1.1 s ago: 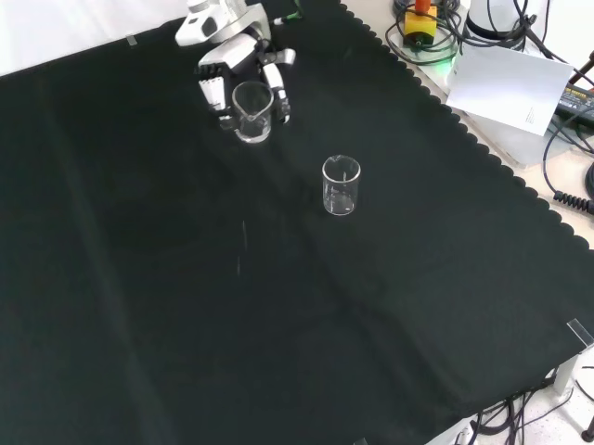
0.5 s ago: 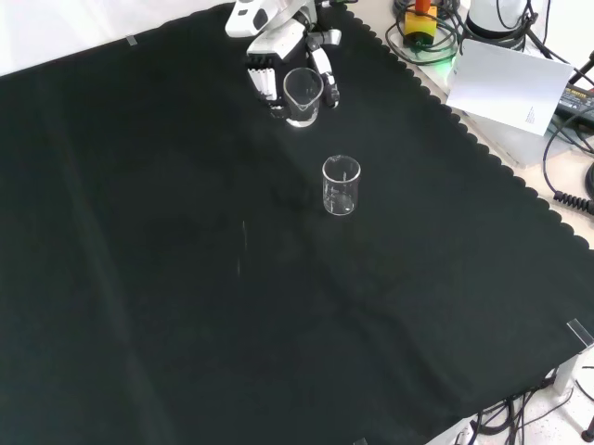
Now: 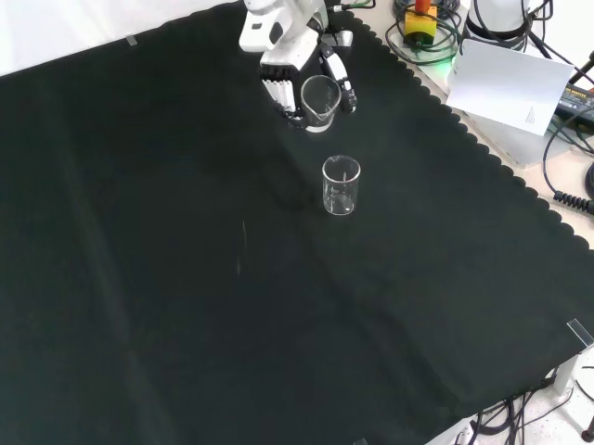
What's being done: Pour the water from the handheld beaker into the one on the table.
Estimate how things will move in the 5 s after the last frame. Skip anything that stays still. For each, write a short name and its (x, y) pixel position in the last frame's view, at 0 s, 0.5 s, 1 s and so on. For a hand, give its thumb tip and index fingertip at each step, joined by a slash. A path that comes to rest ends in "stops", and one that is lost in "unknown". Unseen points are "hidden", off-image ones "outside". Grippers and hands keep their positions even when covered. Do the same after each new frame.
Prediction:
clear glass beaker with spout: (319, 103) (332, 106) (335, 108) (339, 117) (335, 123) (333, 126) (334, 129) (336, 132) (340, 133) stops
white and black five-fingered robot hand: (351, 108)/(300, 121) (364, 110)/(314, 124) (366, 110)/(316, 128) (370, 117)/(320, 138) (366, 123)/(316, 145) (365, 127)/(314, 149) (367, 130)/(315, 154) (368, 133)/(316, 157) (371, 133)/(319, 158) stops

